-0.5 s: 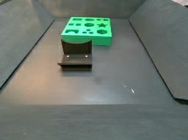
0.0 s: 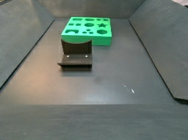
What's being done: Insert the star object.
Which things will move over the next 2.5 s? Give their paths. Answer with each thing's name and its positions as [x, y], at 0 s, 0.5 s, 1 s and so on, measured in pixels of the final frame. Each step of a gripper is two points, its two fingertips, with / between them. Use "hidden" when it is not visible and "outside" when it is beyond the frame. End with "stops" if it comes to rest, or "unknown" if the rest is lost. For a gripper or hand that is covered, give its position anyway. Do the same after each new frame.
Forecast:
brown star peg: hidden hidden hidden [102, 16] [102, 23] [103, 27]
robot gripper: outside outside outside [96, 12]/[107, 15] [96, 19]/[107, 23] [98, 23]/[108, 27]

